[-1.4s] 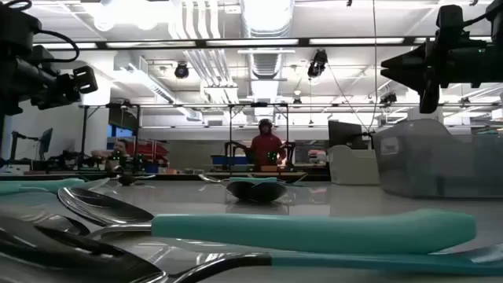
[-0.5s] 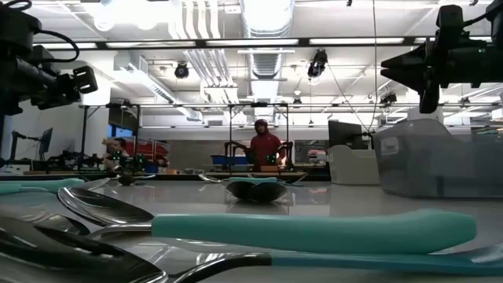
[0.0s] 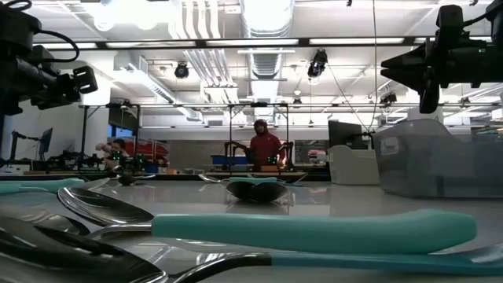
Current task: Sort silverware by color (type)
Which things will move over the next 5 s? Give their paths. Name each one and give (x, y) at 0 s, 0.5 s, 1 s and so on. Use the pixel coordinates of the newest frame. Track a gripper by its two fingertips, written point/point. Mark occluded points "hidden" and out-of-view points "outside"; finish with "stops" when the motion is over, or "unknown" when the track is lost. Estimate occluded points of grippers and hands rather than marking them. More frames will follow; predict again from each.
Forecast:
robot's left gripper: (73, 101)/(80, 99) (73, 101)/(80, 99) (73, 101)/(80, 99) (73, 101)/(80, 99) (73, 101)/(80, 99) (73, 101)/(80, 99) (73, 101)/(80, 99) (73, 101)/(80, 99) (68, 101)/(75, 100) (77, 103)/(83, 102) (119, 104)/(122, 100)

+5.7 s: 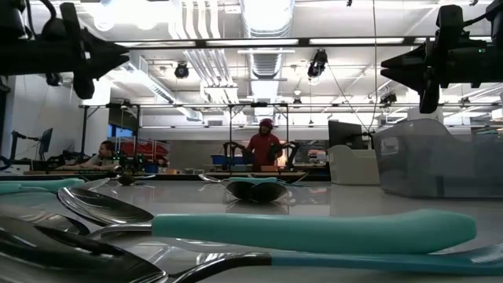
robot's left gripper: (130, 58)/(130, 52) (137, 32)/(137, 27) (164, 40)/(165, 34) (168, 63)/(170, 59) (146, 111)/(150, 107) (162, 128)/(166, 124) (173, 140)/(176, 136) (200, 137)/(203, 131) (216, 149)/(220, 142) (236, 162)/(234, 161) (231, 173)/(227, 174)

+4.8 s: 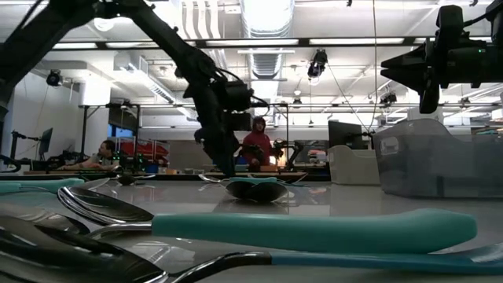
teal-handled fork: (239, 180) (239, 180) (239, 180) (237, 180) (232, 168) (277, 140) (323, 112) hidden hidden hidden hidden
robot's left gripper: (232, 176)/(228, 176) (232, 172)/(228, 173) (233, 180)/(229, 182) (228, 181)/(228, 181) (225, 168)/(225, 168) (280, 123)/(280, 123) (332, 107)/(333, 106) (353, 103)/(354, 102) (360, 119)/(361, 118) (353, 112)/(355, 105) (260, 131)/(260, 124)

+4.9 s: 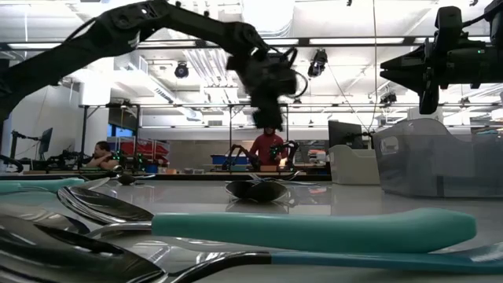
teal-handled knife: (28, 186) (28, 186) (28, 186) (28, 186) (28, 186) (28, 186) (28, 186) (28, 185) (27, 185) (68, 144) (165, 110)
robot's left gripper: (275, 129)/(275, 123) (233, 149)/(233, 142) (222, 150)/(222, 145) (163, 149)/(164, 149) (110, 166)/(114, 165) (67, 170)/(71, 169) (37, 177)/(42, 177) (20, 193)/(25, 195) (35, 187)/(35, 189) (71, 156)/(72, 155) (221, 86)/(222, 85)

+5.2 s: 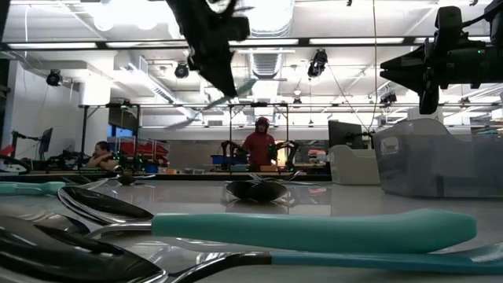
teal-handled knife: (211, 105) (230, 104) (249, 103) (258, 102) (263, 104) (263, 105) (261, 106) (255, 107) (254, 109) (252, 110) (257, 109)
robot's left gripper: (231, 99)/(232, 98) (261, 97)/(262, 96) (273, 85)/(274, 84) (274, 84)/(275, 83) (279, 86)/(280, 84) (276, 88)/(278, 87) (275, 87)/(277, 86) (265, 90)/(268, 90) (265, 94)/(268, 94) (261, 96)/(264, 96) (269, 92)/(271, 92)
robot's right gripper: (379, 76)/(379, 81) (379, 76)/(379, 81) (380, 61)/(381, 66) (383, 60)/(384, 65) (367, 44)/(367, 48) (319, 36)/(320, 41) (307, 55)/(313, 64) (285, 66)/(292, 74) (265, 71)/(272, 76) (271, 70)/(278, 75) (271, 75)/(278, 80)

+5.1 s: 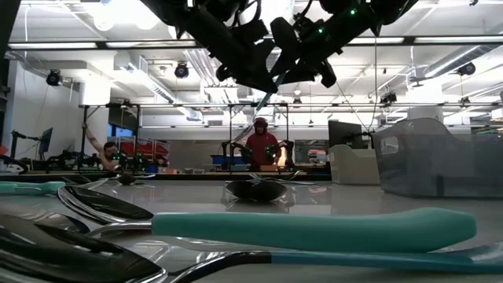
teal-handled knife: (259, 108) (265, 108) (301, 109) (336, 110) (355, 119) (369, 131) hidden hidden hidden hidden hidden
robot's left gripper: (271, 90)/(274, 90) (274, 87)/(277, 86) (275, 89)/(279, 88) (261, 111)/(264, 110) (254, 124)/(258, 123) (253, 124)/(257, 124) (244, 132)/(247, 132) (209, 156)/(207, 155) (188, 165)/(185, 164) (140, 154)/(138, 153) (152, 102)/(152, 96)
robot's right gripper: (271, 74)/(278, 79) (273, 76)/(275, 77) (299, 89)/(301, 89) (328, 72)/(330, 72) (349, 98)/(350, 97) (350, 106)/(355, 102) (314, 93)/(319, 95) (300, 120)/(304, 120) (292, 113)/(294, 114) (277, 136)/(276, 136) (265, 166)/(260, 163)

